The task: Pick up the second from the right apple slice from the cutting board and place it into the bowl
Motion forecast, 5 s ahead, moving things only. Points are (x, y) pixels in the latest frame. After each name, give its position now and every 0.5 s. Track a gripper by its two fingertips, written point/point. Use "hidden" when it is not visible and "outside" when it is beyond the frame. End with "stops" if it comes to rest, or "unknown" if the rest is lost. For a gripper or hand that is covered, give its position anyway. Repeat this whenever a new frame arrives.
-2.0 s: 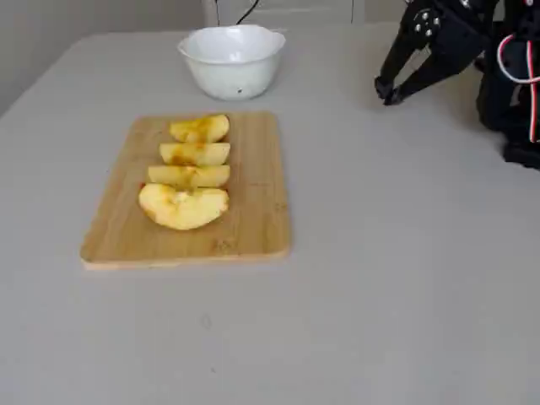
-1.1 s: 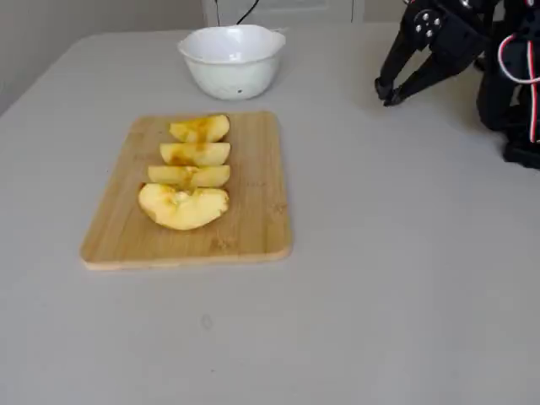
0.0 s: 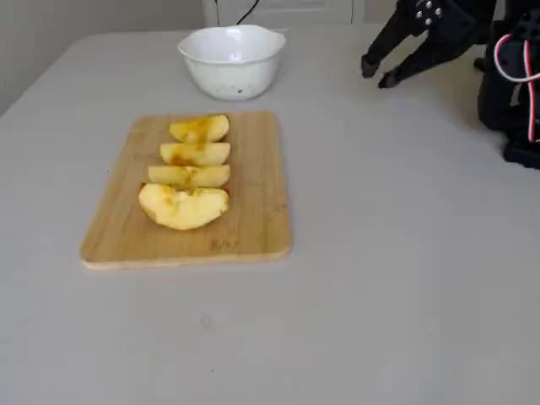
pale yellow apple slice: (195, 154) (195, 154) (195, 154) (195, 154) (196, 153) (200, 150) (181, 61) (192, 26) (231, 68) hidden hidden
black robot gripper: (365, 76)/(381, 86) (343, 33)/(375, 35) (214, 83)/(255, 66) (187, 130)/(228, 106) (176, 159)/(212, 133) (189, 162)/(214, 139) outside outside (192, 30)/(245, 44) outside outside

